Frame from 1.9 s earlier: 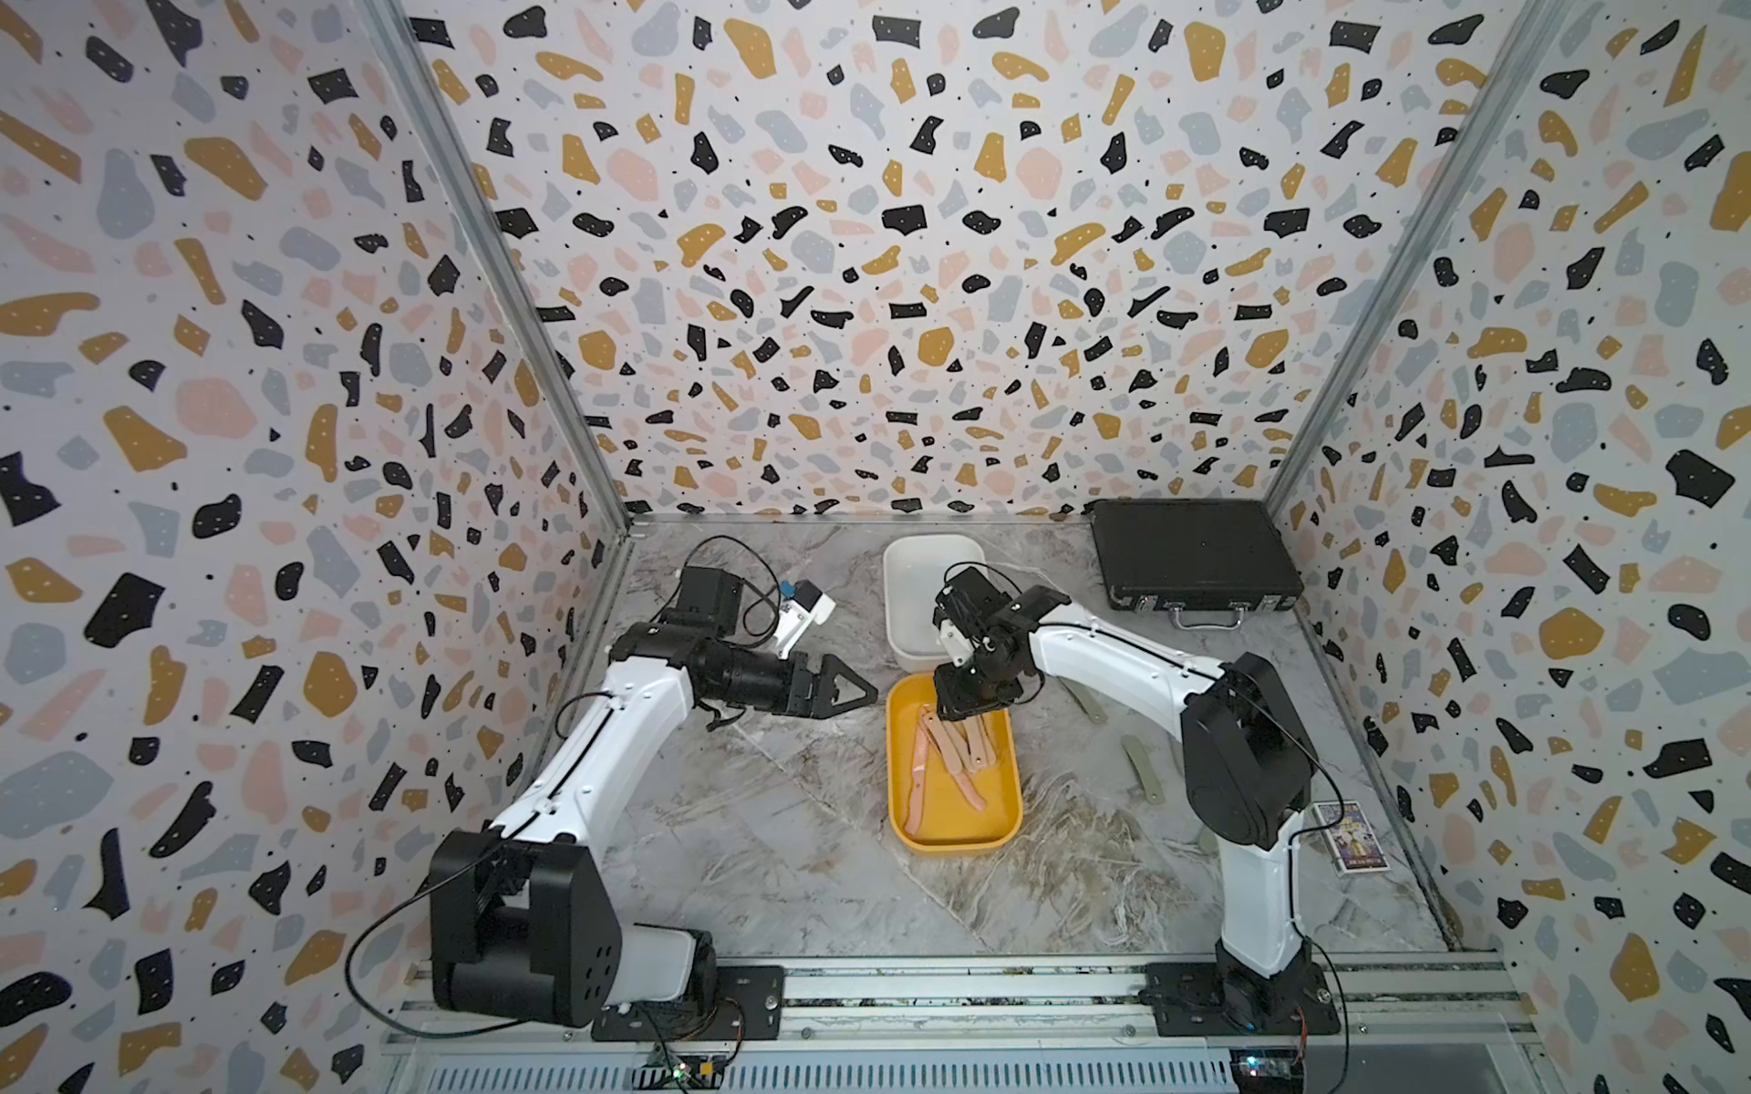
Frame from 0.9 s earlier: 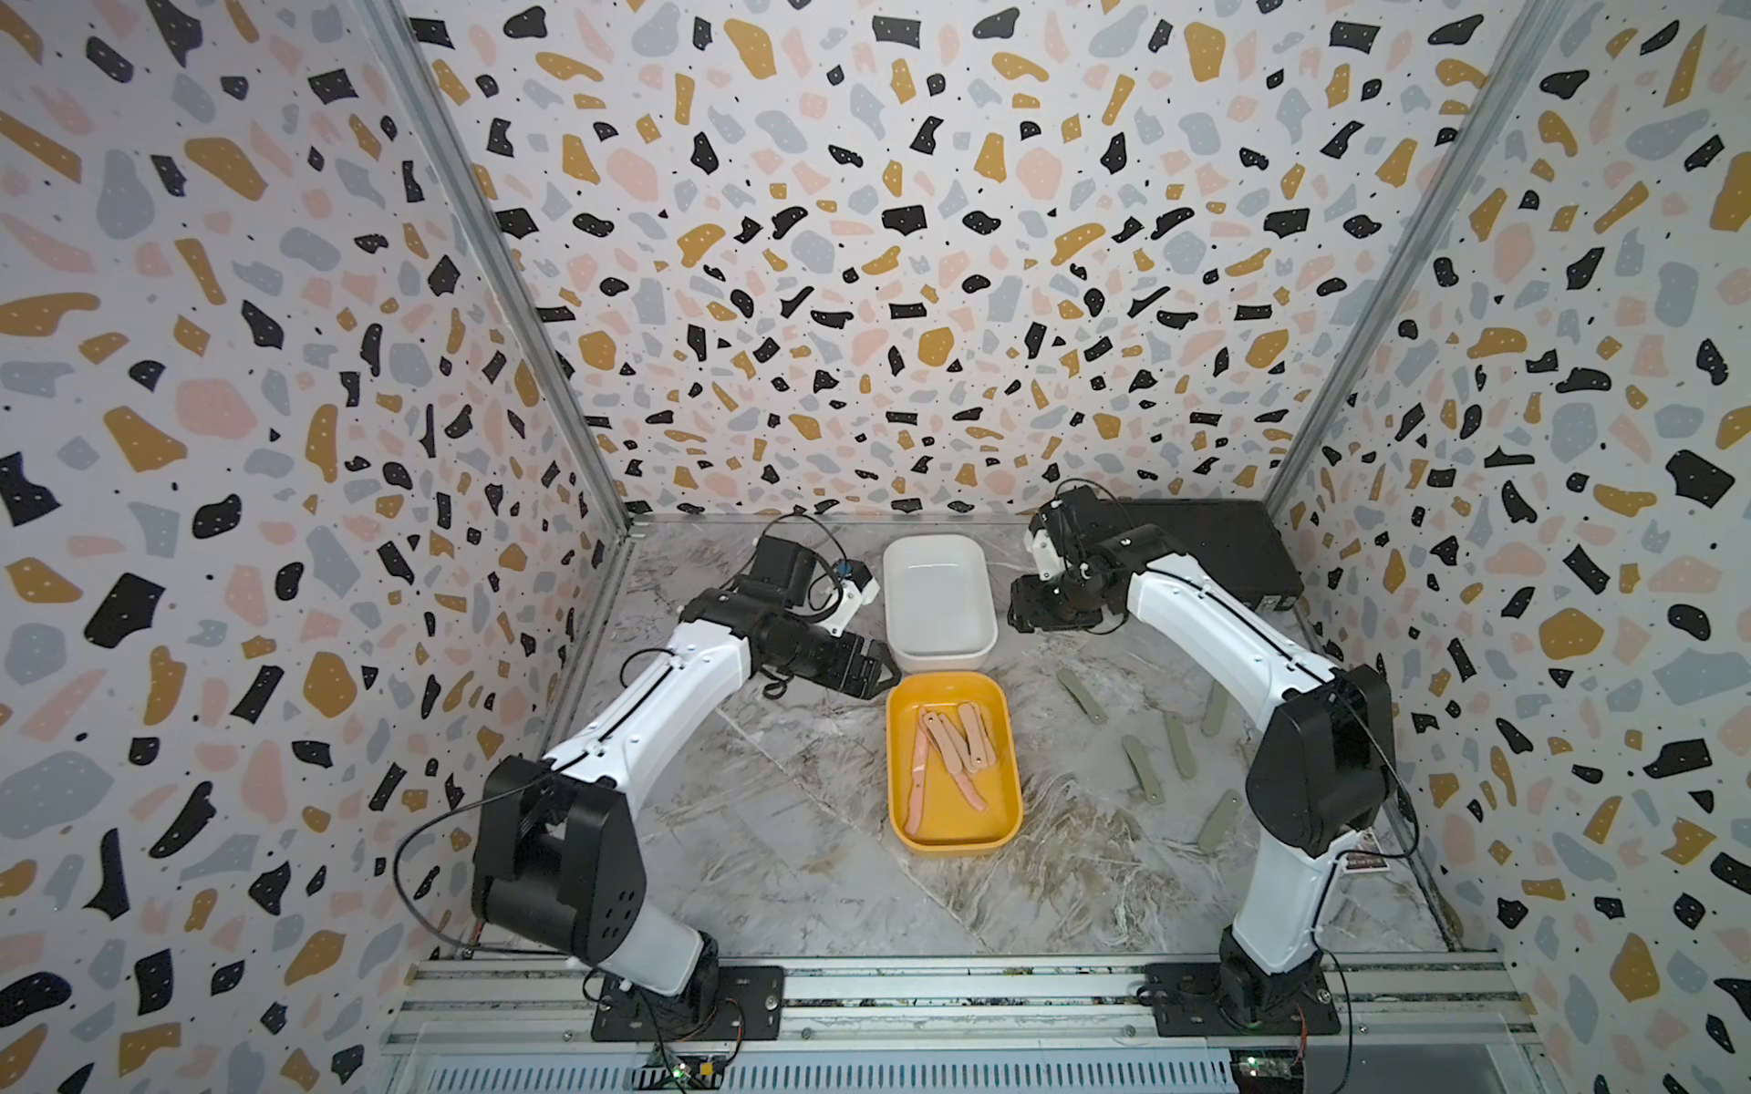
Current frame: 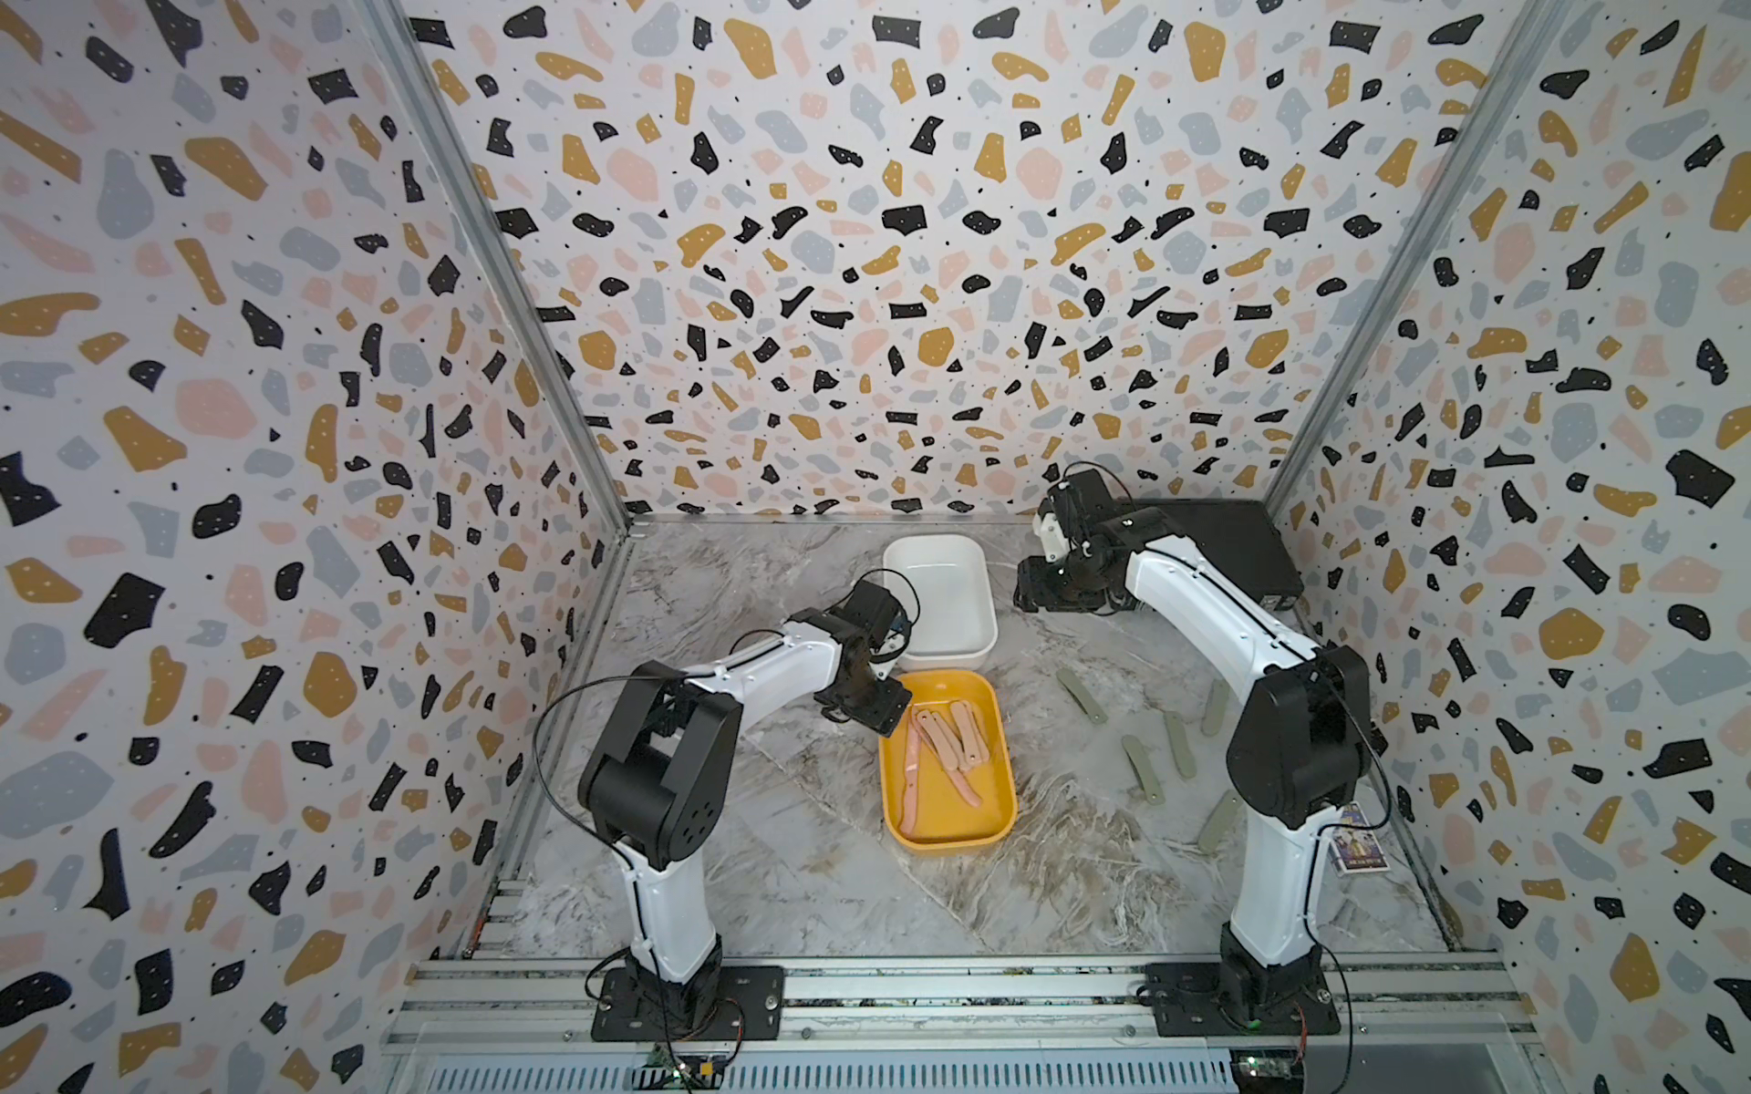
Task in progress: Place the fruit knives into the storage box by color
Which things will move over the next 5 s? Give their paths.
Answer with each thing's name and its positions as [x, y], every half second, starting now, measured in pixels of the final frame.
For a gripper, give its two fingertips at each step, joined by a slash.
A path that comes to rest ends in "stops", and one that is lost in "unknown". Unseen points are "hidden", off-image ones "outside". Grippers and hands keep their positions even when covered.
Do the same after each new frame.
yellow storage box with pink knives: [947, 758] [919, 752] [876, 743] [851, 736] stops
white storage box: [938, 602] [938, 602] [938, 602] [939, 603] [944, 610] [952, 622] [969, 653] [982, 701] [983, 724] stops
robot's left gripper: [851, 700]/[895, 722] [818, 686]/[863, 708] [780, 678]/[826, 697] [758, 676]/[806, 689] [762, 607]/[816, 612] [804, 602]/[849, 600] [846, 632]/[888, 631] [857, 644]/[898, 644] [868, 661]/[907, 660] [874, 619]/[912, 622] [887, 622]/[923, 624]
robot's right gripper: [1015, 600]/[1049, 601] [1004, 609]/[1038, 610] [984, 613]/[1016, 614] [965, 628]/[996, 627] [973, 640]/[1004, 637] [988, 672]/[1019, 667] [1005, 702]/[1036, 695] [1019, 765]/[1050, 753] [1025, 797]/[1057, 783] [1036, 706]/[1081, 694] [1083, 698]/[1128, 697]

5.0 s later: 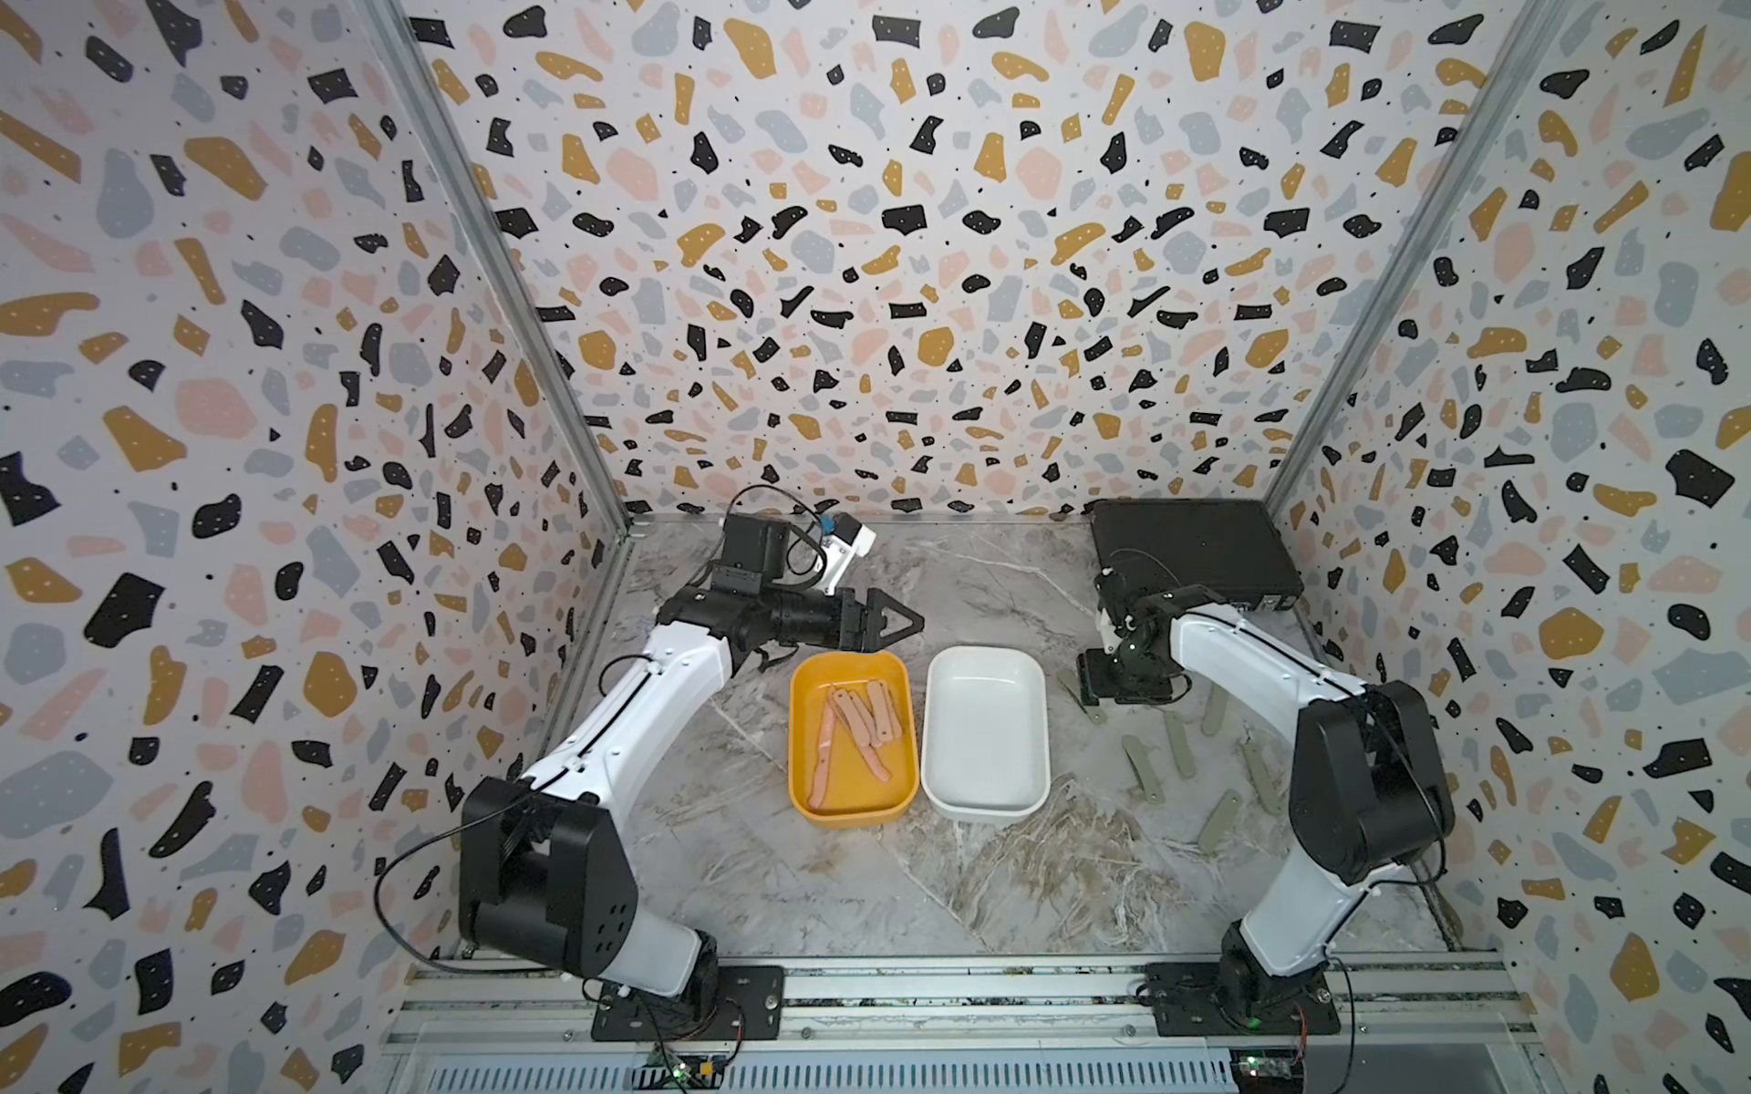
green fruit knife: [1081, 697] [1081, 697] [1088, 697] [1099, 703] [1102, 704] [1096, 698] [1089, 693] [1074, 686] [1059, 680] [1015, 696] [986, 721]
robot's left gripper: [887, 622]/[923, 624] [893, 631]/[928, 633] [891, 634]/[928, 636] [890, 637]/[927, 639] [890, 638]/[927, 640] [890, 638]/[927, 640] [890, 638]/[927, 640] [890, 638]/[927, 640] [875, 636]/[912, 635] [860, 652]/[897, 654] [856, 692]/[892, 694]
robot's right gripper: [1083, 698]/[1128, 697] [1073, 703]/[1116, 701] [1071, 694]/[1099, 693] [1093, 705]/[1111, 704] [1088, 695]/[1111, 694] [1085, 681]/[1107, 680] [1088, 681]/[1102, 681] [1093, 672]/[1107, 672] [1066, 663]/[1080, 662] [998, 667]/[1011, 664] [954, 699]/[968, 696]

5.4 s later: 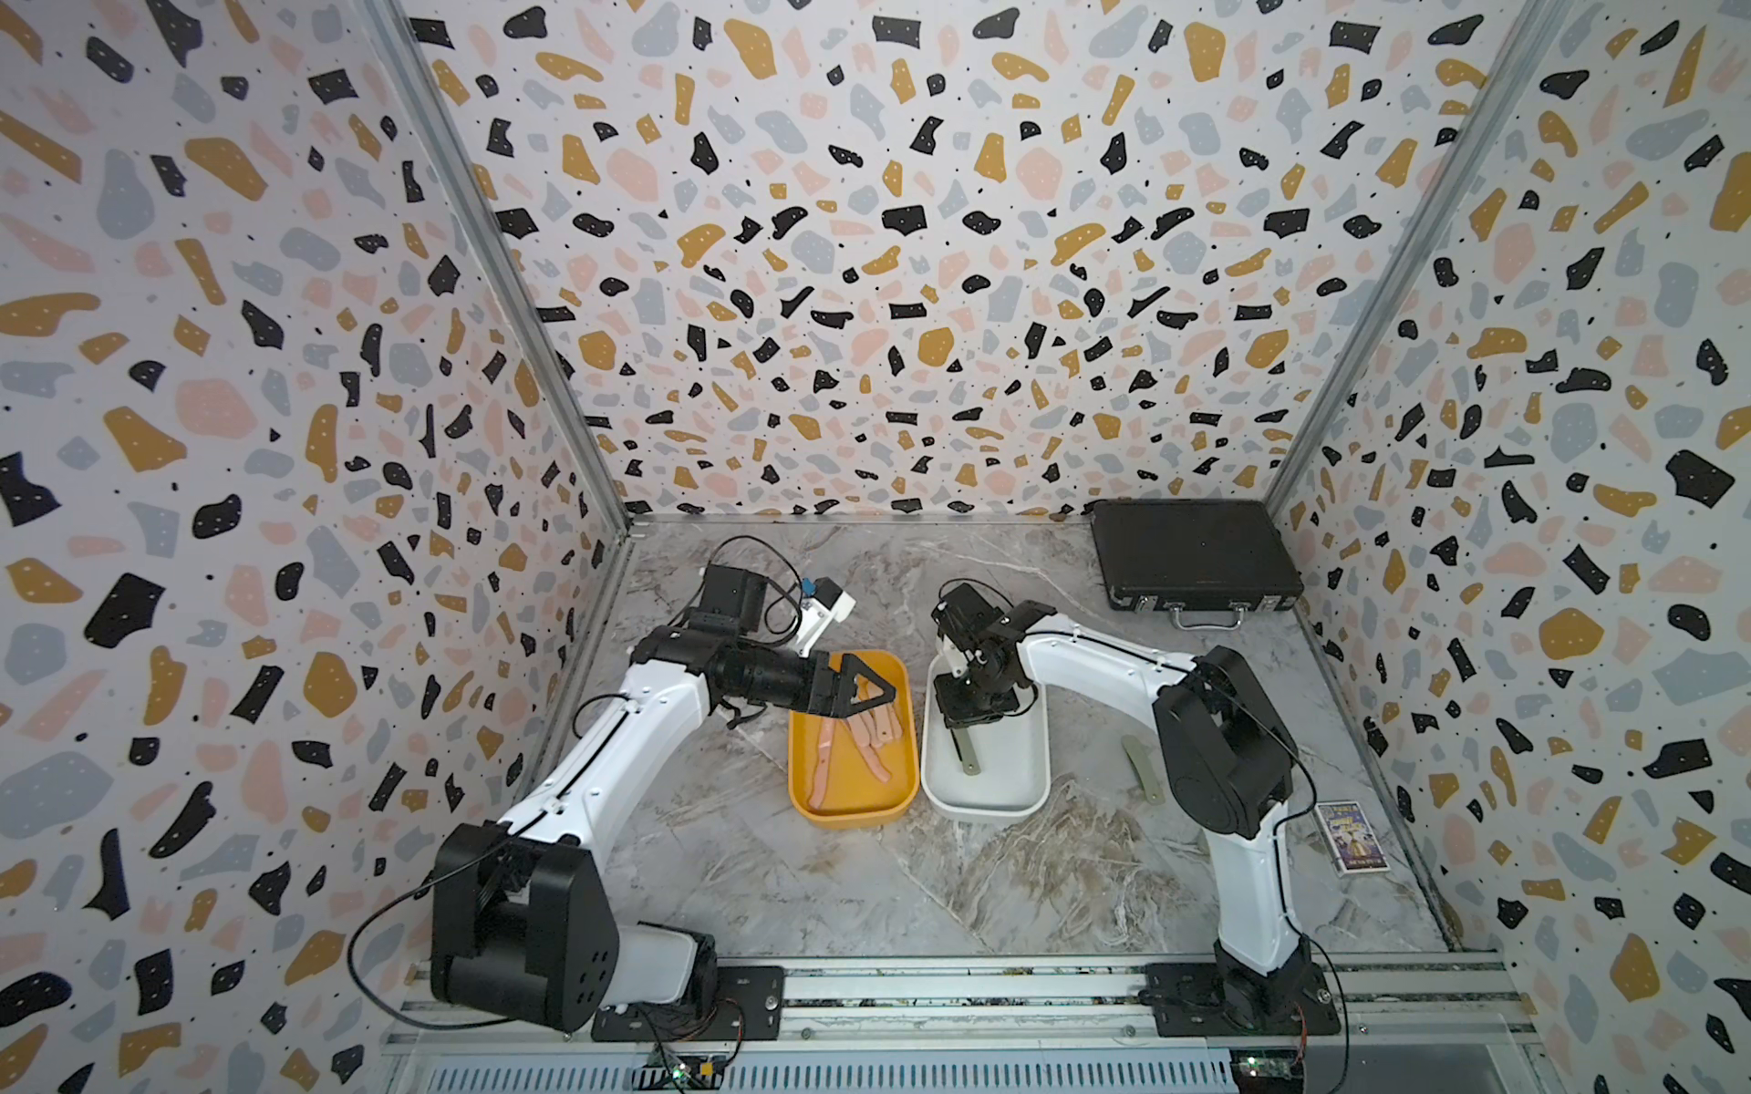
green fruit knife: [1141, 769] [1141, 769] [1141, 769] [1141, 769] [1141, 769] [1141, 769] [1132, 761] [1124, 748] [1122, 744] stops
robot's left gripper: [856, 691]/[893, 694] [856, 691]/[893, 694] [859, 650]/[896, 658] [919, 637]/[955, 645] [955, 654]/[992, 667] [952, 652]/[991, 666] [951, 651]/[989, 666] [945, 652]/[984, 665] stops
robot's right gripper: [947, 722]/[960, 720] [940, 721]/[969, 715] [963, 698]/[1002, 690] [1060, 727]/[1109, 725] [1121, 749]/[1174, 756] [1122, 766]/[1166, 772] [1127, 761]/[1145, 763] [1115, 742]/[1138, 744] stops

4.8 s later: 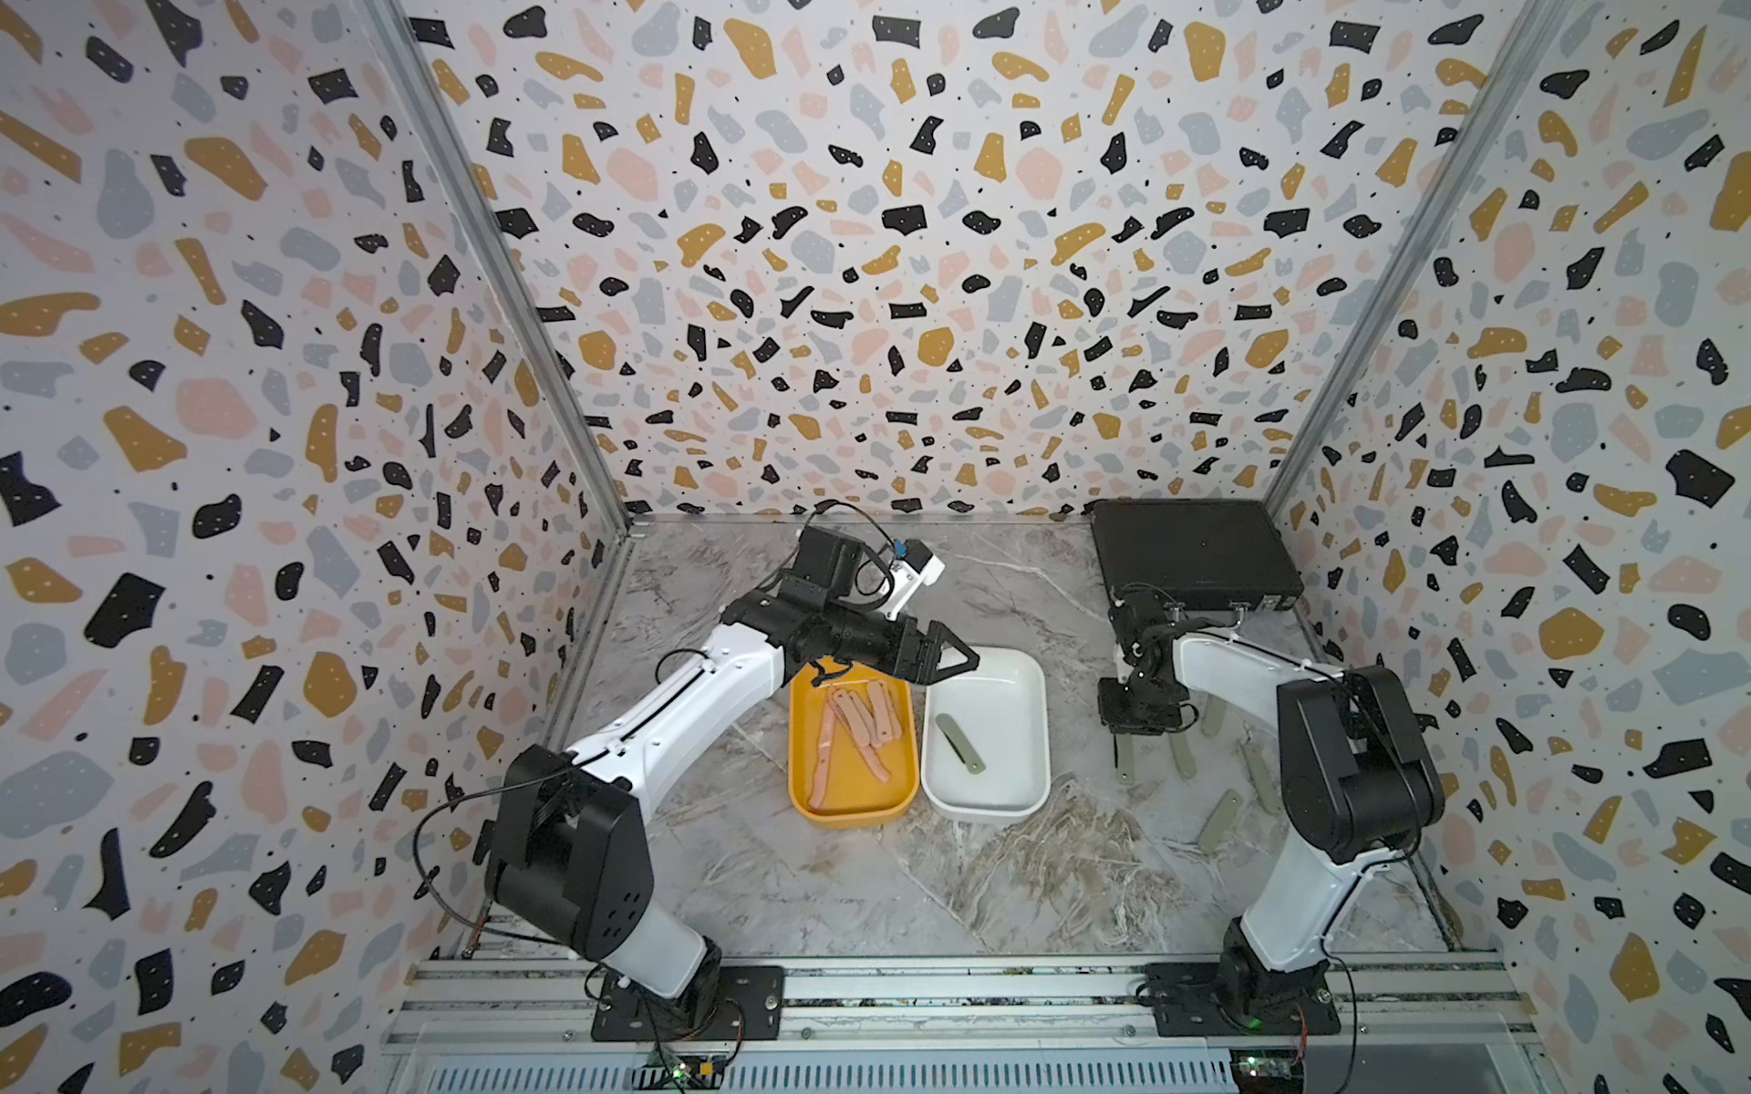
green fruit knife: [1116, 741] [1108, 725] [1070, 686] [1019, 708] [987, 723] stops
robot's left gripper: [936, 650]/[975, 661] [926, 644]/[966, 653] [887, 625]/[926, 628] [871, 659]/[909, 664] [872, 677]/[909, 679] [872, 676]/[909, 678] [870, 677]/[908, 680] [874, 624]/[912, 631] [931, 612]/[966, 615] [946, 633]/[982, 634] [944, 634]/[981, 637]
robot's right gripper: [1115, 729]/[1130, 730] [1114, 719]/[1128, 720] [1063, 665]/[1077, 665] [994, 676]/[1008, 673] [964, 703]/[977, 699] [955, 705]/[983, 698] [968, 685]/[1007, 676] [1042, 693]/[1089, 688] [1125, 718]/[1175, 722] [1162, 743]/[1211, 755] [1160, 748]/[1203, 761]

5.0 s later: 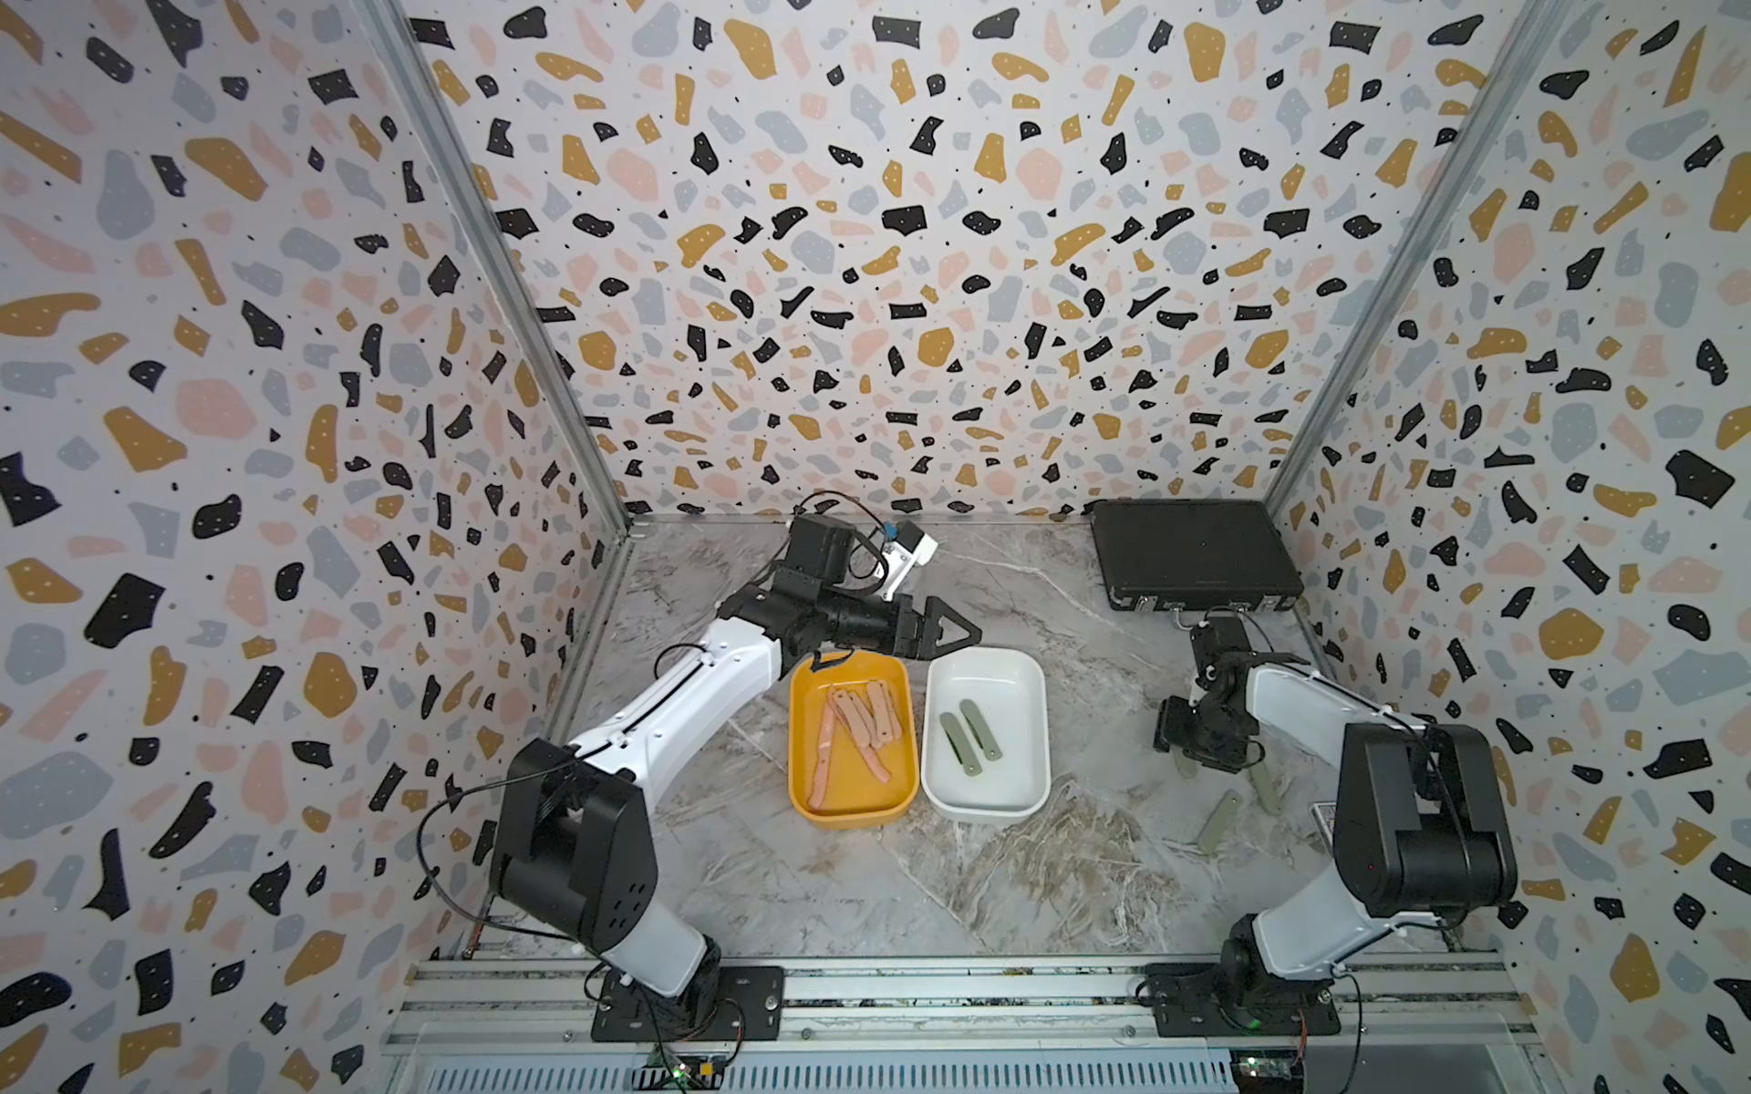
green fruit knife: [1179, 747] [1179, 747] [1161, 748] [1142, 749] [1127, 749] [1127, 751] [1116, 737] [1078, 698] [1011, 702] [978, 719] [970, 724]
robot's left gripper: [944, 634]/[981, 637] [942, 635]/[979, 639] [942, 635]/[979, 640] [940, 637]/[978, 642] [940, 637]/[978, 642] [940, 637]/[978, 642] [934, 635]/[972, 639] [884, 614]/[923, 610] [866, 636]/[904, 634] [867, 661]/[903, 657] [868, 661]/[904, 657]
robot's right gripper: [1160, 748]/[1203, 761] [1164, 751]/[1178, 756] [1128, 743]/[1142, 746] [1117, 745]/[1139, 748] [1118, 752]/[1139, 754] [1122, 755]/[1137, 756] [1115, 745]/[1130, 746] [1075, 696]/[1090, 696] [1002, 693]/[1016, 690] [972, 720]/[986, 717] [965, 737]/[982, 733]

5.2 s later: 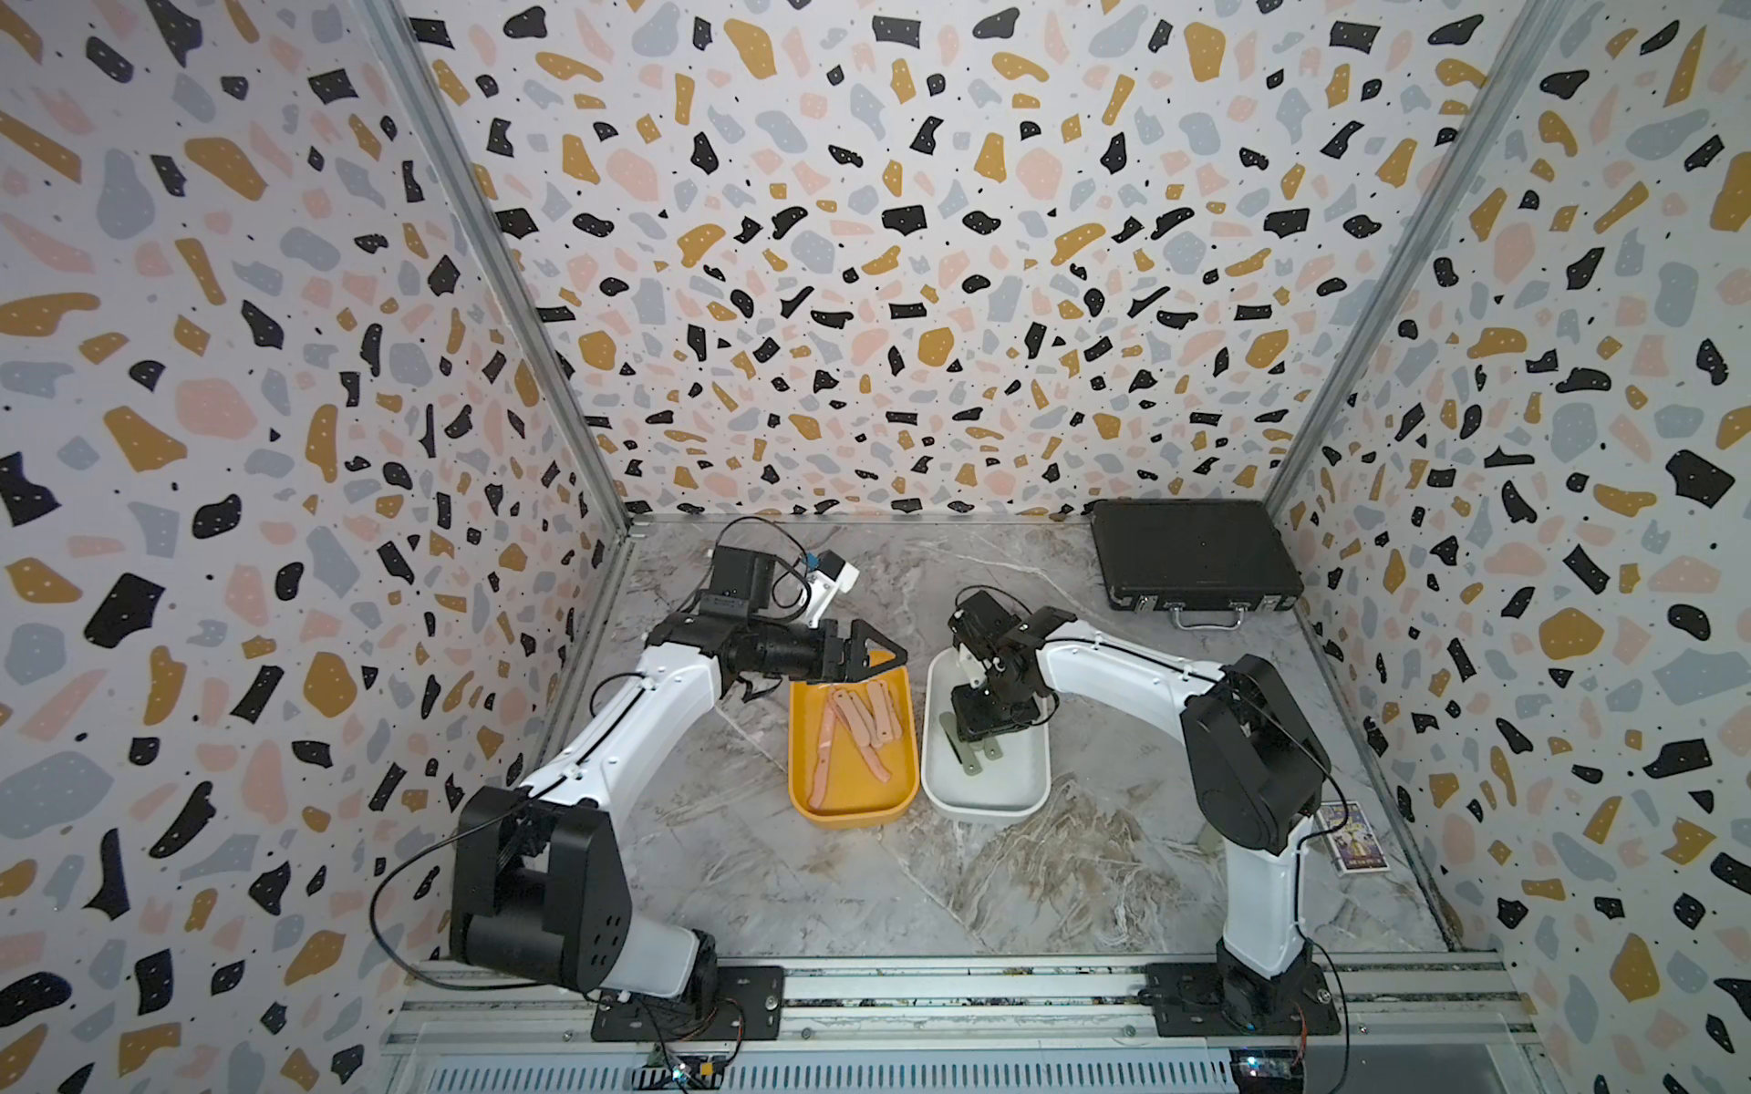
green fruit knife: hidden hidden hidden hidden [1215, 708] [1215, 708] [1215, 708] [1212, 711] [1191, 711] [1155, 715] [1130, 719]
robot's left gripper: [868, 661]/[904, 657] [867, 660]/[904, 656] [864, 646]/[902, 645] [877, 602]/[915, 605] [933, 616]/[970, 620] [958, 632]/[994, 637] [956, 638]/[992, 642] [954, 638]/[991, 643] [947, 636]/[984, 640] [946, 645]/[983, 648] [944, 651]/[982, 652]
robot's right gripper: [959, 737]/[987, 731] [960, 734]/[997, 725] [983, 716]/[1023, 706] [1065, 709]/[1110, 707] [1154, 700]/[1203, 712] [1198, 711]/[1245, 731] [1194, 723]/[1229, 739] [1198, 716]/[1219, 726] [1186, 715]/[1200, 721] [1137, 719]/[1150, 723] [1117, 722]/[1135, 725]

